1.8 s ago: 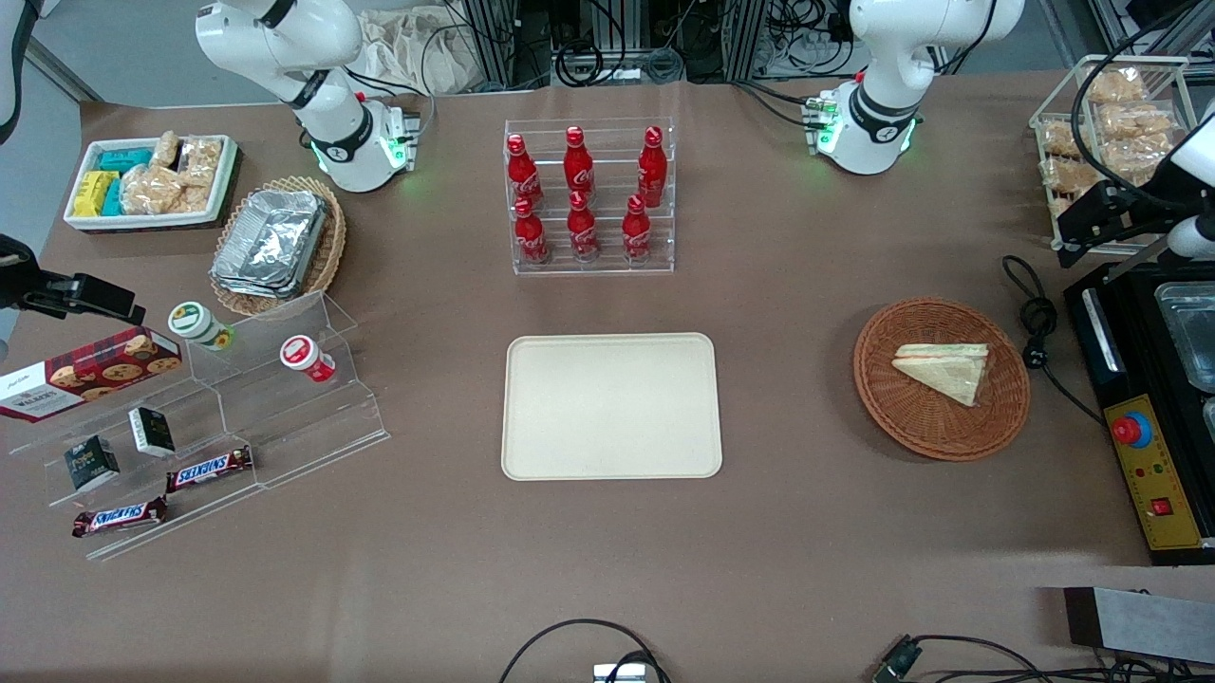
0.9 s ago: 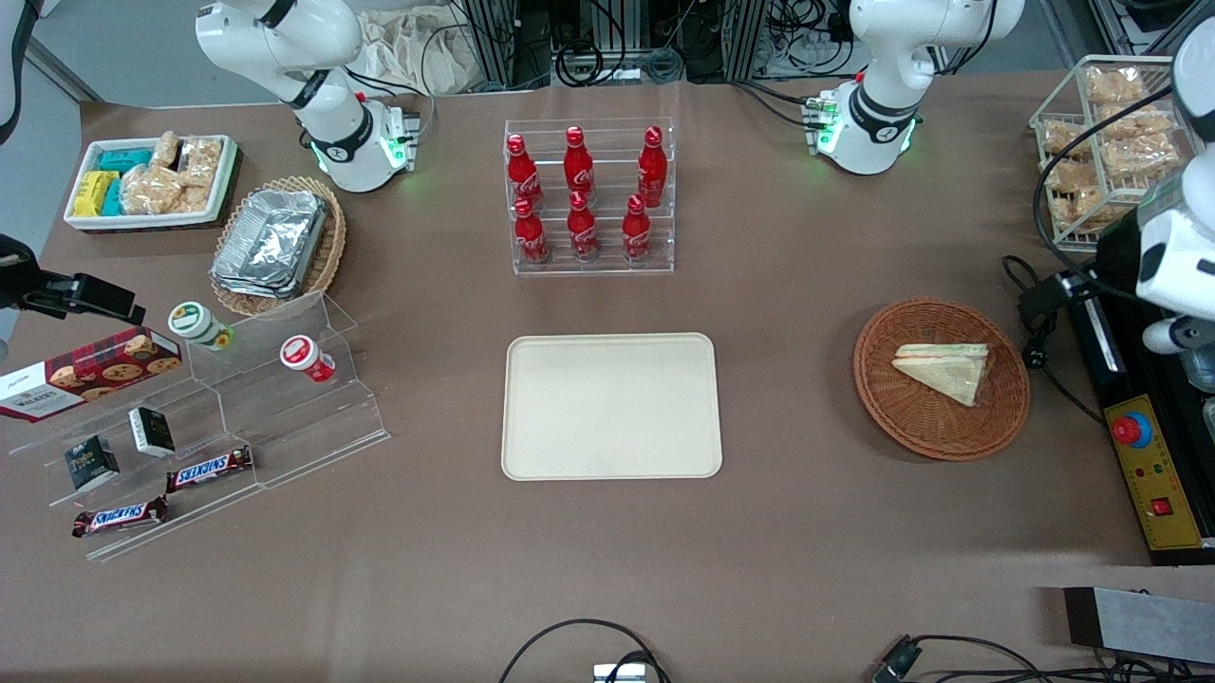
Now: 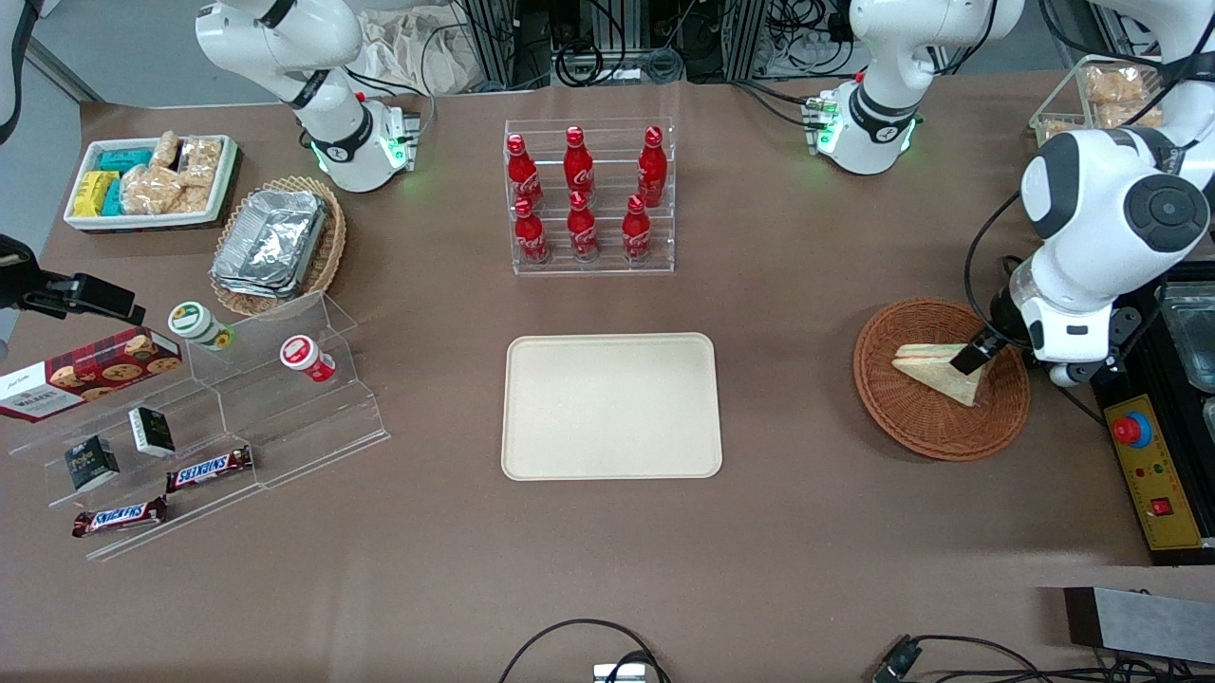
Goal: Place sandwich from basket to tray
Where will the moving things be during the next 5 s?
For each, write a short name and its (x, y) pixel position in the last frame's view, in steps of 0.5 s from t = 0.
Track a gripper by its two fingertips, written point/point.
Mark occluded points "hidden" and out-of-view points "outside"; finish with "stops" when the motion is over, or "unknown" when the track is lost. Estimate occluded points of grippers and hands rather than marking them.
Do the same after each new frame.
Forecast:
triangular sandwich: (947, 368) (947, 368) (947, 368) (947, 368) (947, 368) (946, 369) (941, 372) (935, 366) (910, 359) (885, 352) (860, 345)
gripper: (958, 366)/(995, 326) (968, 369)/(999, 330) (973, 378)/(999, 340) (966, 388)/(991, 351) (961, 391)/(983, 354) (956, 392)/(974, 354) (954, 387)/(962, 365) (952, 374)/(958, 363) (953, 347)/(964, 336) (904, 336)/(921, 332) (861, 330)/(880, 331)

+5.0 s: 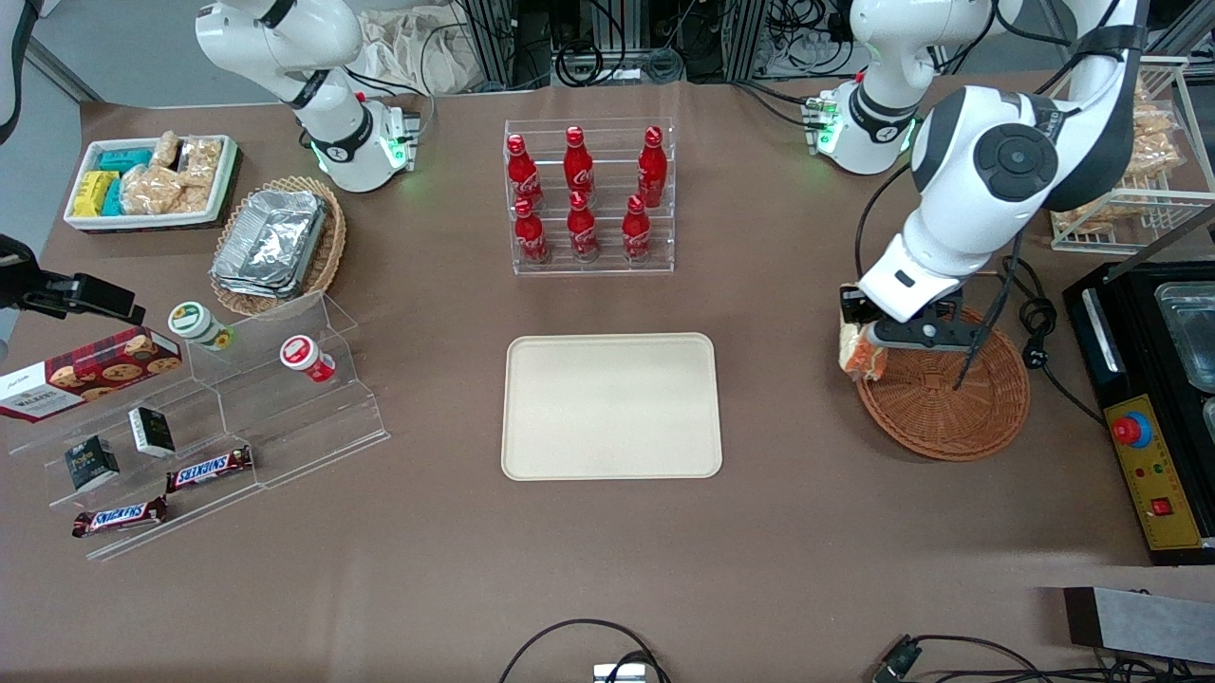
triangular sandwich: (860, 345) (799, 361) (739, 377) (689, 390) (674, 394) (663, 397) stops
gripper: (860, 330)/(879, 331) (791, 343)/(810, 346) (732, 369)/(749, 370) (683, 380)/(700, 380) (664, 391)/(680, 392) (655, 395)/(671, 396) (653, 397)/(669, 398) (644, 399)/(682, 400) (642, 407)/(687, 408) (665, 417)/(716, 412) (740, 437)/(796, 420)

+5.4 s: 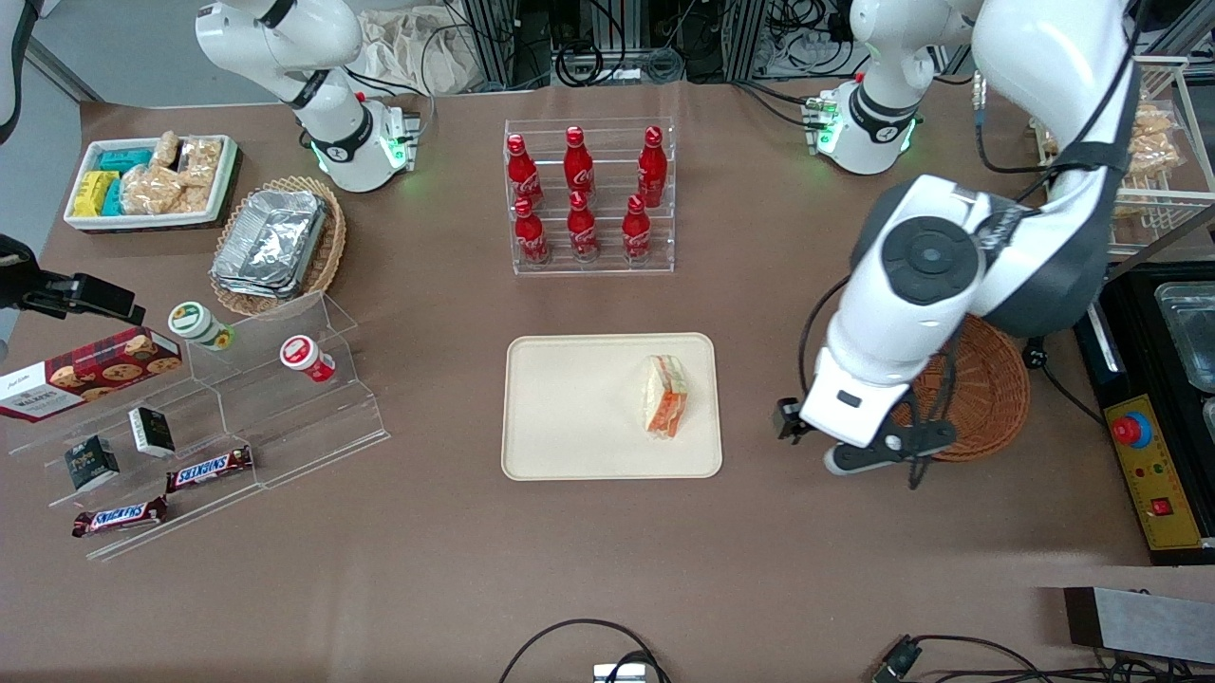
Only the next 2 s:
gripper: (794, 438)/(853, 423) (930, 392)/(999, 393) (1008, 327)/(1094, 331) (1043, 271)/(1136, 276) (1045, 245)/(1137, 251)

